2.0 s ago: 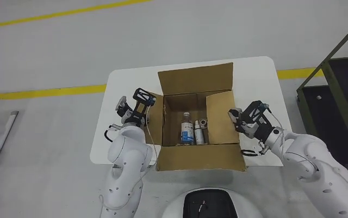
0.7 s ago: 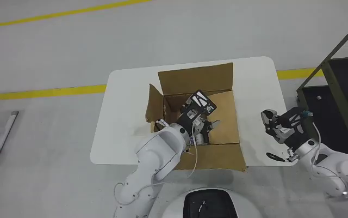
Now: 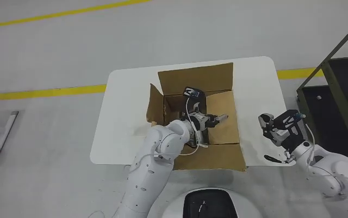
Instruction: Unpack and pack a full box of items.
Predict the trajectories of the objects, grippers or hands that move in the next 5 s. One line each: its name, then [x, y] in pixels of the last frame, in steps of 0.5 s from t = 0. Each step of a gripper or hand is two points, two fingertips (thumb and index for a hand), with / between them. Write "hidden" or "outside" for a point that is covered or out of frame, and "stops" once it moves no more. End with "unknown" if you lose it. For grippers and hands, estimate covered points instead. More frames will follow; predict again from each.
brown cardboard box: [198, 118] [198, 118] [197, 119] [197, 119] [198, 119] [199, 120] [202, 120] [206, 120] stops
robot's left gripper: [199, 107]/[229, 118] [200, 112]/[228, 119] [198, 119]/[220, 113] [206, 123]/[226, 114] [211, 122]/[230, 114] [214, 114]/[230, 106] [242, 116]/[262, 116] [250, 120]/[277, 125] [254, 126]/[282, 135] [232, 107]/[260, 113] [204, 110]/[232, 116]
robot's right gripper: [258, 117]/[259, 116] [256, 116]/[256, 116] [251, 121]/[251, 121] [240, 127]/[241, 127] [241, 126]/[241, 126] [242, 124]/[245, 122] [257, 118]/[284, 107] [268, 109]/[287, 108] [260, 104]/[271, 104] [262, 106]/[262, 107] [259, 109]/[259, 109]

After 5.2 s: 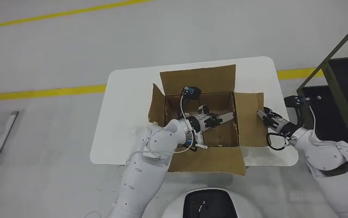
robot's left gripper: [207, 111]/[234, 116] [206, 108]/[234, 113] [203, 109]/[231, 113] [195, 105]/[222, 108] [172, 103]/[175, 103] [156, 111]/[156, 111] [158, 112]/[160, 112] [174, 104]/[207, 111] [181, 111]/[214, 119] [176, 119]/[206, 122] [174, 121]/[204, 124]
robot's right gripper: [258, 111]/[258, 111] [261, 99]/[275, 98] [252, 100]/[274, 88] [248, 103]/[248, 102] [247, 105]/[247, 105] [247, 107]/[247, 107] [247, 105]/[247, 105] [272, 90]/[273, 90] [285, 93]/[285, 93] stops

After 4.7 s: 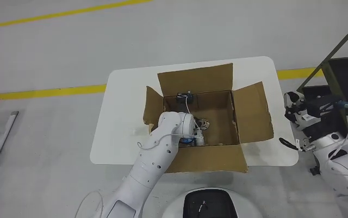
clear bottle with blue label: [188, 131] [188, 131] [188, 131] [187, 131] [186, 131] [186, 131] [186, 129] [186, 122] [187, 113] [184, 104] [140, 93]
hand on the right: outside outside outside outside outside [101, 17]/[107, 15] [51, 65]/[59, 61] outside outside outside outside
robot's left gripper: [175, 120]/[205, 124] [174, 122]/[203, 125] [171, 124]/[194, 125] [172, 126]/[198, 128] [171, 127]/[196, 128] [172, 129]/[193, 130] [177, 127]/[190, 127] [179, 116]/[194, 117] [177, 105]/[193, 107] [175, 99]/[191, 101] [131, 85]/[150, 88]
robot's right gripper: [285, 93]/[285, 93] [285, 93]/[285, 93] [285, 93]/[285, 93] [285, 93]/[285, 93] [285, 93]/[285, 93] [285, 93]/[285, 93] [282, 94]/[286, 93] [271, 100]/[298, 89] [262, 106]/[297, 89] [259, 109]/[293, 91] [256, 110]/[290, 92]

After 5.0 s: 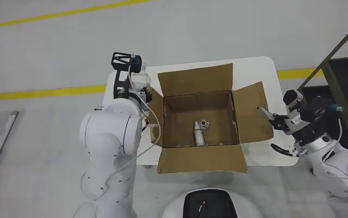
clear bottle with blue label: [140, 93] [119, 125] [125, 128] [127, 136] [132, 135] [139, 137] stops
robot's left gripper: [131, 85]/[150, 88] [107, 113]/[124, 115] [113, 115]/[129, 118] [118, 125]/[132, 128] [124, 128]/[137, 130] [126, 130]/[139, 133] [120, 130]/[146, 135] [109, 122]/[142, 127] stops
robot's right gripper: [256, 110]/[290, 92] [256, 110]/[289, 91] [255, 110]/[288, 91] [256, 110]/[289, 92] [256, 109]/[291, 91] [256, 109]/[291, 91] [257, 108]/[292, 91] [245, 112]/[278, 87] [213, 125]/[226, 112] [222, 117]/[222, 117] [212, 116]/[212, 116]

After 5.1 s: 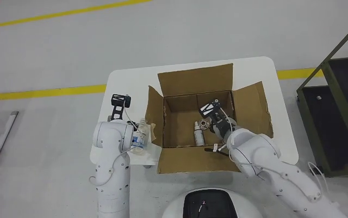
white spray bottle: [199, 135] [199, 135] [199, 135] [199, 135] hidden hidden hidden hidden hidden hidden [203, 117]
robot's right gripper: [212, 116]/[212, 116] [212, 118]/[212, 118] [204, 118]/[204, 118] [204, 118]/[204, 118] [197, 126]/[199, 125] [192, 130]/[203, 125] [191, 134]/[204, 127] [192, 136]/[205, 130] [192, 136]/[203, 131] [190, 130]/[197, 128] [196, 114]/[203, 112]

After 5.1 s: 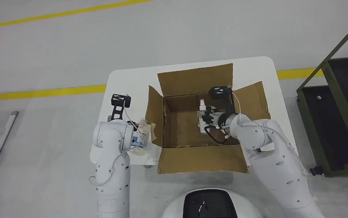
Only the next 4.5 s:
white spray bottle: [203, 117] [204, 110] [236, 86] [266, 75] [288, 83] [286, 110] [272, 119] hidden hidden hidden
robot's right gripper: [198, 113]/[204, 113] [197, 111]/[203, 111] [234, 79]/[236, 80] [237, 78]/[238, 80] [297, 73]/[304, 74] [277, 109]/[285, 110] [268, 117]/[275, 117] [260, 126]/[267, 126] [256, 129]/[267, 128] [258, 121]/[284, 121]

